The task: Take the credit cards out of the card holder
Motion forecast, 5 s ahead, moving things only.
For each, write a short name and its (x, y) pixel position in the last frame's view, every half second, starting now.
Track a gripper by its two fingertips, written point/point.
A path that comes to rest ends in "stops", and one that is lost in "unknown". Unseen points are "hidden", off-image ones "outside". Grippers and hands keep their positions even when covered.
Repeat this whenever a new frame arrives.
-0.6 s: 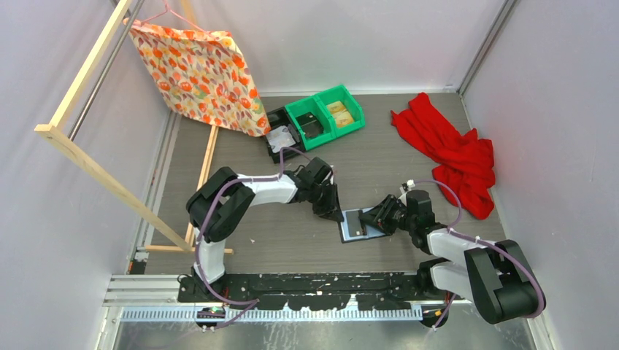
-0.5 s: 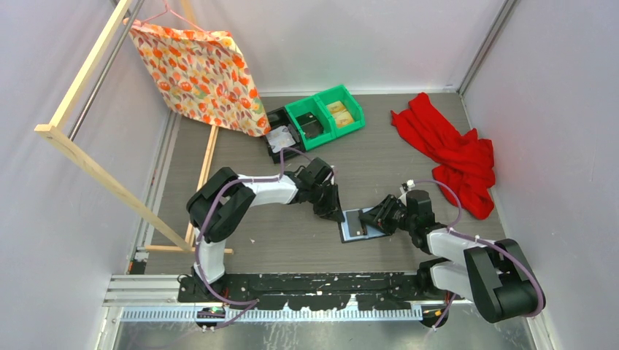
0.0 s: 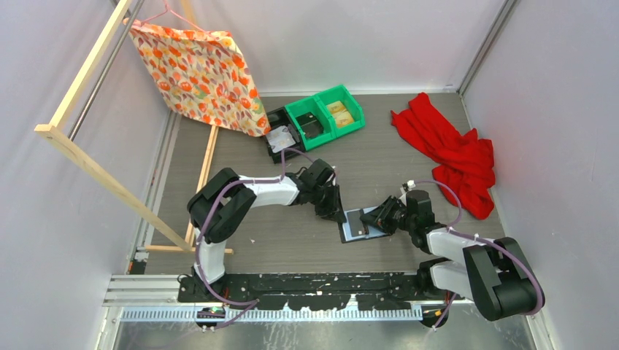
black card holder with blue sleeves: (364, 224) (362, 224) (360, 224) (358, 223) (350, 222) stops
dark credit card: (356, 223) (355, 222) (353, 221) (352, 220) (352, 219) (357, 219) (362, 216) (349, 184) (319, 136) hidden hidden
robot's left gripper: (344, 221)/(346, 221) (345, 221)/(347, 220) (343, 219)/(345, 219) (337, 216)/(339, 216) (325, 210)/(328, 210) (319, 212)/(321, 212) (319, 207)/(321, 207) (290, 176)/(293, 175) (261, 186)/(264, 185) (255, 194)/(259, 192) (253, 198)/(257, 197)
robot's right gripper: (361, 217)/(363, 219) (364, 216)/(364, 216) (364, 217)/(365, 218) (358, 216)/(359, 216) (357, 213)/(357, 213) (363, 213)/(363, 213) (367, 216)/(367, 216) (366, 178)/(366, 178) (332, 120)/(332, 120) (313, 104)/(313, 104) (312, 105)/(312, 105)

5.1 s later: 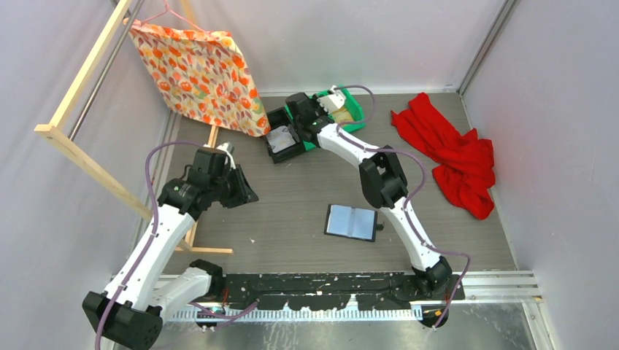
robot's left gripper: (253, 199)/(257, 197) (254, 201)/(258, 200) (266, 210)/(270, 208) (316, 220)/(319, 219) (334, 221)/(337, 221) (339, 226)/(342, 226) (327, 222)/(331, 222) (338, 226)/(342, 226) (360, 225)/(363, 225) (357, 219)/(360, 219) (321, 218)/(323, 217)
robot's right gripper: (312, 106)/(312, 106) (312, 113)/(317, 119) (330, 111)/(340, 118) (372, 209)/(381, 212) (371, 220)/(373, 220) (370, 222)/(371, 222) (370, 221)/(370, 221) (369, 221)/(370, 221) (369, 221)/(370, 221) (377, 221)/(383, 224) (382, 220)/(389, 223)

